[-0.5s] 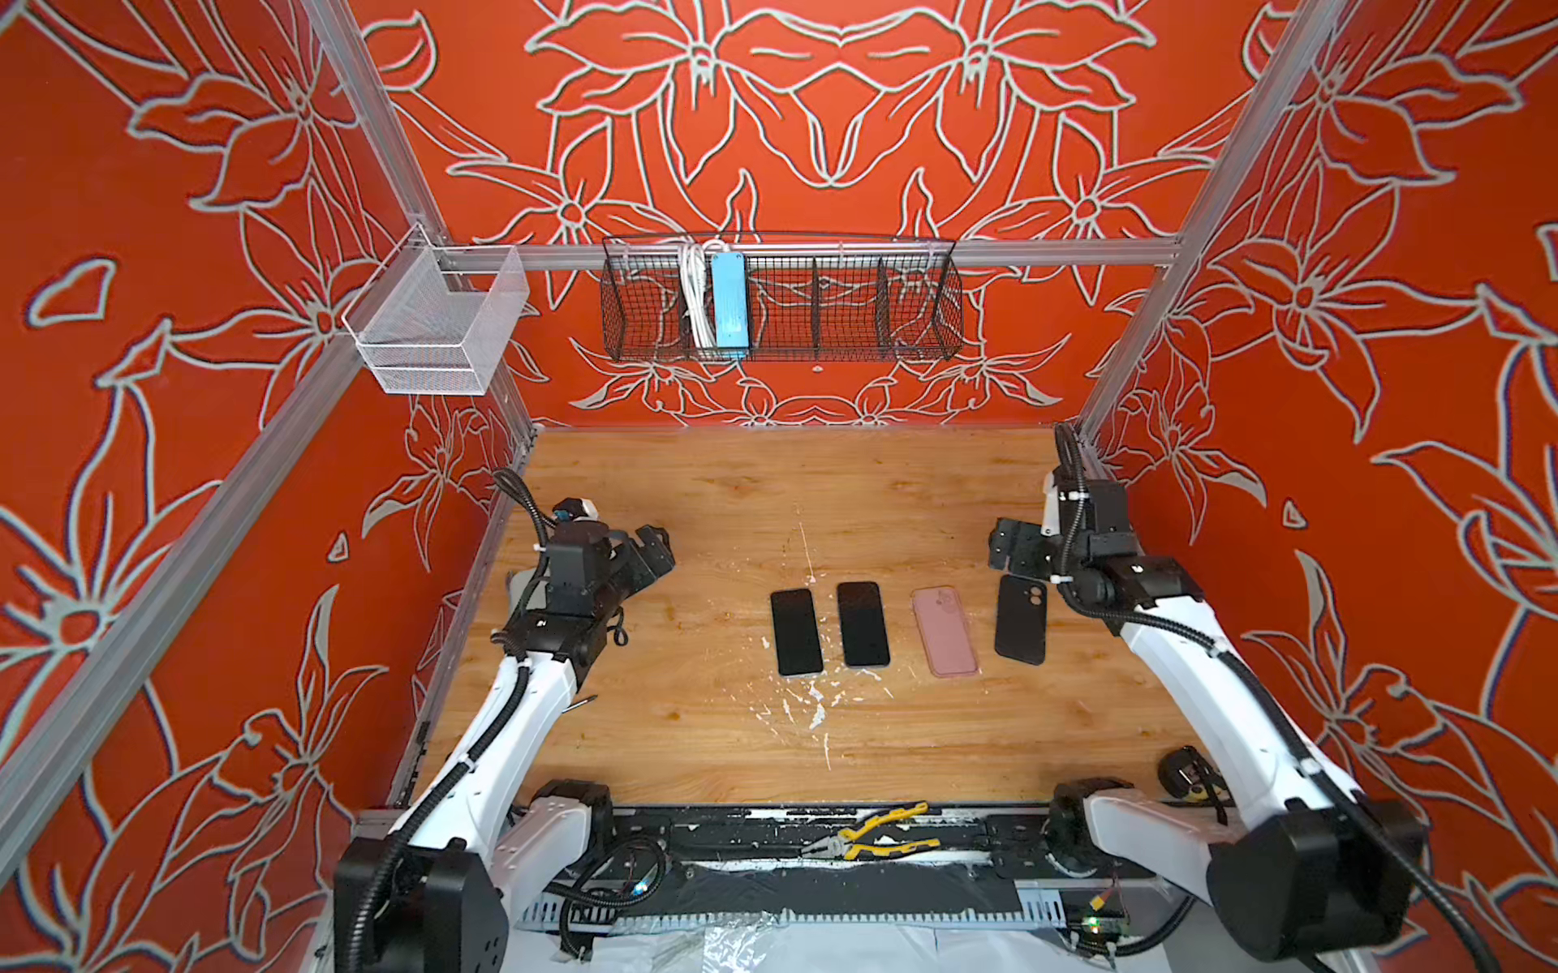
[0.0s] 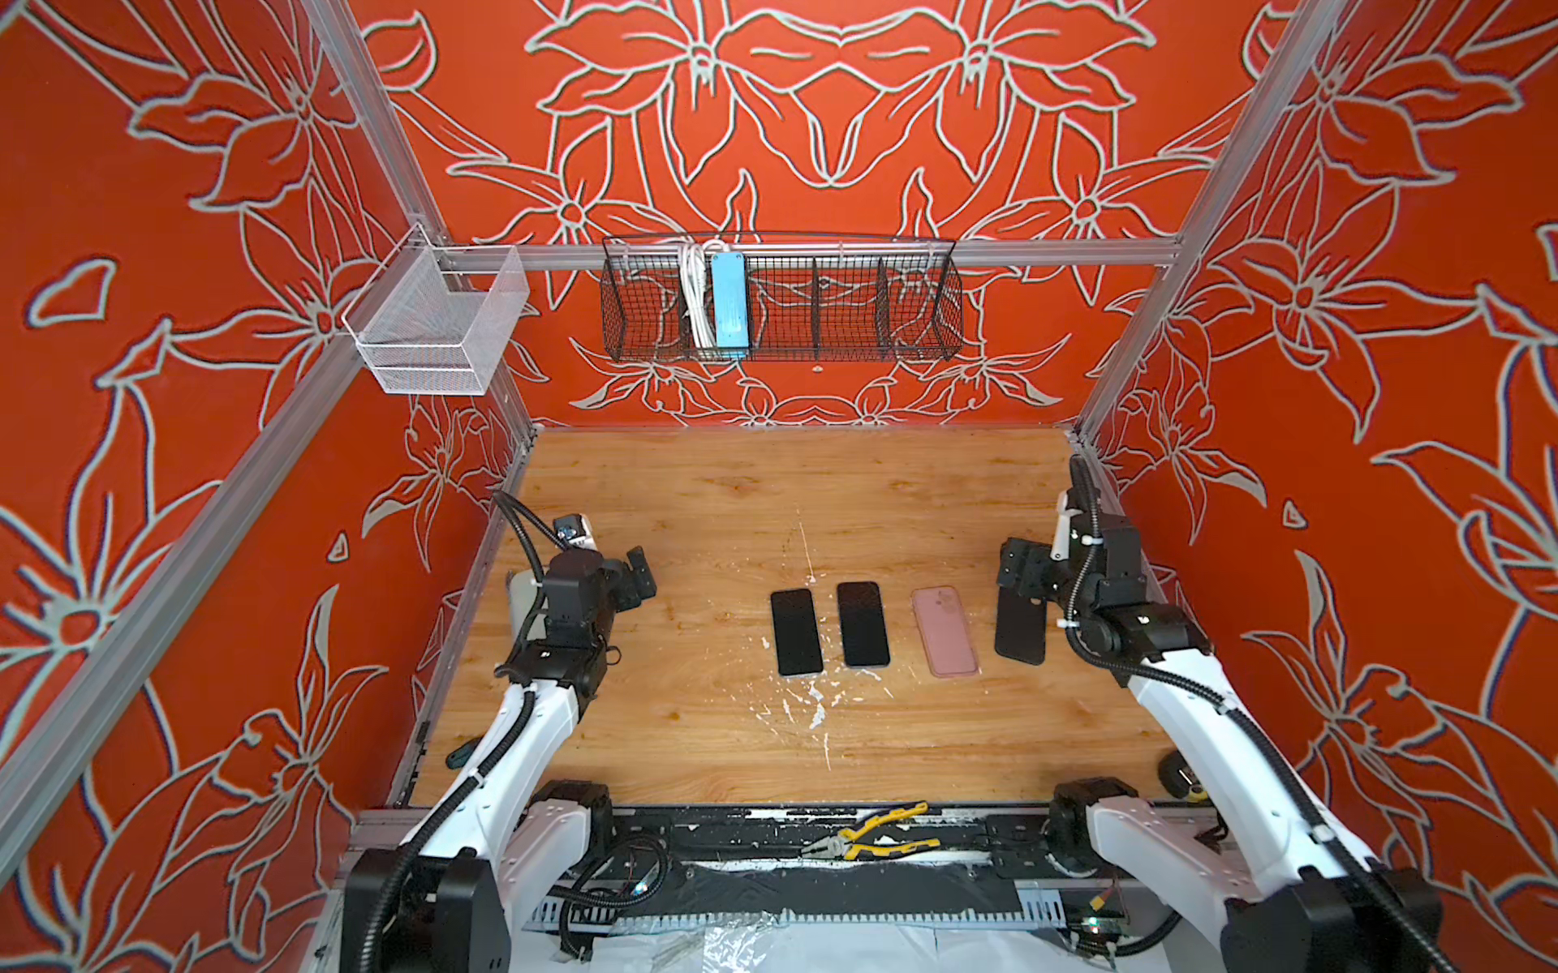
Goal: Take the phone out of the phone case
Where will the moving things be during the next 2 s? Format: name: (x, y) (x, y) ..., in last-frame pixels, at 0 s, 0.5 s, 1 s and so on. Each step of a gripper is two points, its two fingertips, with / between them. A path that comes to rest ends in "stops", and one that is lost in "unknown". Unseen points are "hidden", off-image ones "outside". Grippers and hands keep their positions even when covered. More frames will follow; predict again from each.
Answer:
robot's left gripper: (577, 567)/(638, 550) (584, 589)/(643, 579) (602, 584)/(658, 578) stops
robot's right gripper: (1006, 544)/(1069, 557) (1000, 565)/(1063, 569) (986, 566)/(1045, 566) stops

